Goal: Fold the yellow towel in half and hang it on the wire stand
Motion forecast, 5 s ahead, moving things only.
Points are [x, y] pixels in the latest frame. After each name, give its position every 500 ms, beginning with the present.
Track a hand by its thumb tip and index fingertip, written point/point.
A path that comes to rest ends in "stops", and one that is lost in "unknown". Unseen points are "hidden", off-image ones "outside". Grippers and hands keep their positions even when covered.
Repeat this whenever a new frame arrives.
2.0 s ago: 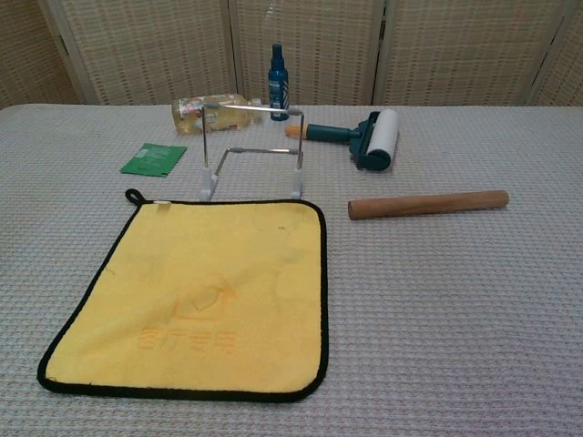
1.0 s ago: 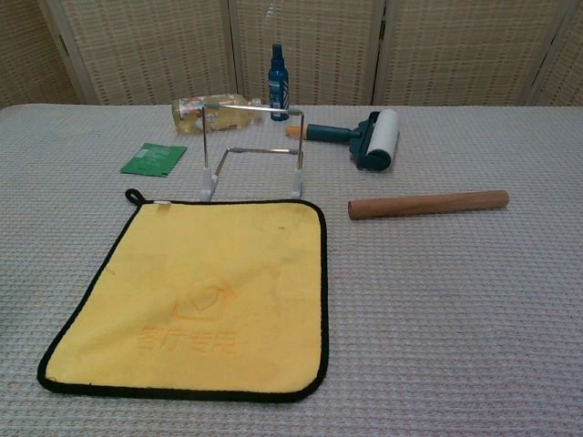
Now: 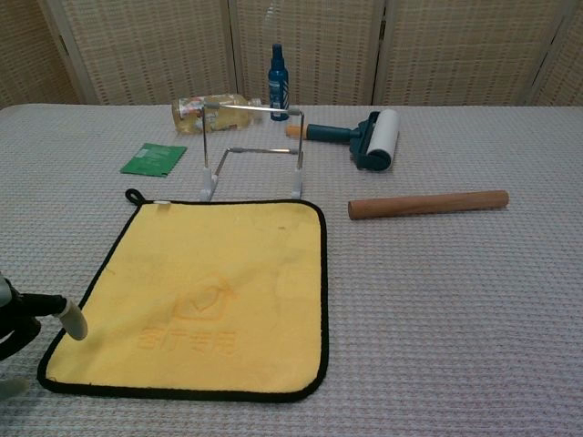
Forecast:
left robot hand: [25, 386]/[81, 335] [38, 394]/[92, 335] [52, 396]/[104, 335] [69, 388]/[117, 331] [73, 373]/[113, 327] [83, 355]/[104, 331] [78, 348]/[87, 336] [74, 351]/[83, 339] [73, 354]/[80, 342] [70, 355]/[77, 343] [68, 357]/[74, 345]
right robot hand: outside outside outside outside outside outside outside [481, 337]/[423, 271] [394, 392]/[337, 336] [326, 412]/[281, 371] [308, 404]/[273, 371]

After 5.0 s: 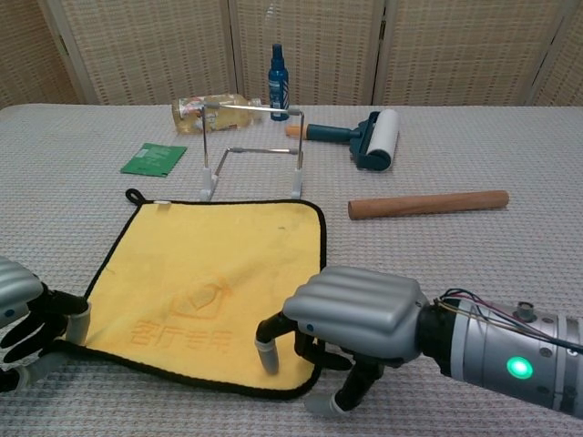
yellow towel with dark backing: [202, 291] [201, 291] [200, 287] [203, 274] [206, 264] [210, 254] [212, 248] [212, 245] [213, 242] stops
left robot hand: [67, 357]/[74, 345] [66, 356]/[72, 344] [61, 350]/[69, 338] [71, 319]/[79, 305] [107, 268]/[116, 254] [133, 234]/[141, 221] [144, 217]/[152, 207] [143, 209]/[155, 187] [134, 207]/[156, 156] [117, 194]/[140, 130] [91, 192]/[115, 124]
right robot hand: [307, 403]/[272, 371] [292, 402]/[263, 375] [277, 385]/[267, 366] [283, 340]/[277, 322] [288, 278]/[284, 261] [284, 245]/[281, 230] [279, 229]/[276, 215] [279, 221]/[276, 208] [282, 216]/[279, 202] [285, 209]/[277, 189] [298, 209]/[275, 175]

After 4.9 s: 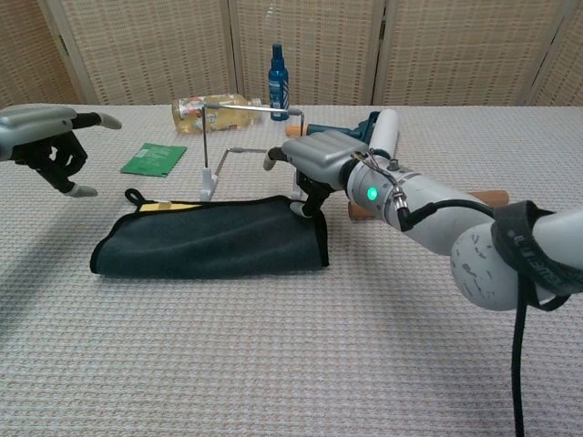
yellow towel with dark backing: [214, 239] [214, 239] [214, 239] [214, 239] [212, 237] [219, 214] [271, 141] [285, 111] [255, 99] [243, 103] [243, 132]
left robot hand: [96, 193]/[119, 126] [77, 189]/[102, 118] [56, 186]/[83, 108] [45, 188]/[72, 108] [34, 188]/[61, 107] [20, 187]/[47, 103] [12, 197]/[43, 110] [0, 197]/[30, 106] [0, 194]/[22, 104] [0, 198]/[14, 109] [0, 200]/[13, 113]
right robot hand: [292, 206]/[267, 168] [312, 218]/[296, 198] [332, 242]/[312, 221] [328, 243]/[306, 224] [319, 229]/[298, 215] [314, 165]/[297, 150] [326, 46]/[300, 13] [313, 5]/[296, 0] [261, 4]/[250, 0] [244, 17]/[232, 1] [260, 28]/[242, 1]

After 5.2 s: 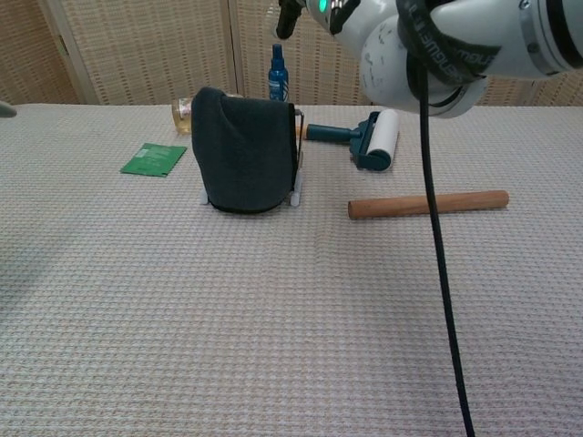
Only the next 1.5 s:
right robot hand: [271, 30]/[251, 0] [334, 46]/[307, 9] [432, 76]/[400, 35] [558, 136]/[534, 82]

